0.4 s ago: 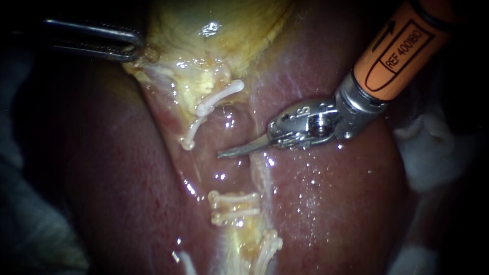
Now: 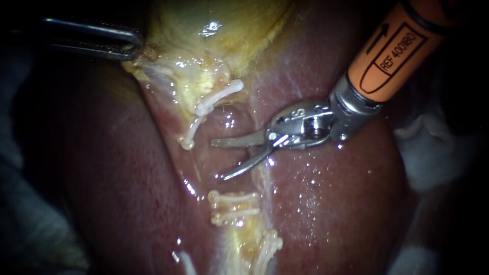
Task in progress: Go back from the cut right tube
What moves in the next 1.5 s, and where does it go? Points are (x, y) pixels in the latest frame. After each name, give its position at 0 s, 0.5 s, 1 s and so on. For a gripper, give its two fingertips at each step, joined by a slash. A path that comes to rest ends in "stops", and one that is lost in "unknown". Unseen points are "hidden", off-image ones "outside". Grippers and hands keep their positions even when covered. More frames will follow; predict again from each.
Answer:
yellow-green gallbladder with clipped tube stumps: (208, 46) (207, 44) (207, 44) (217, 51)
left gripper: (142, 39)/(138, 55) (140, 37)/(134, 53) (139, 36)/(134, 53) (161, 52)/(155, 68)
right gripper: (212, 143)/(222, 179) (230, 153)/(235, 193) (295, 137)/(296, 181) (304, 136)/(304, 179)

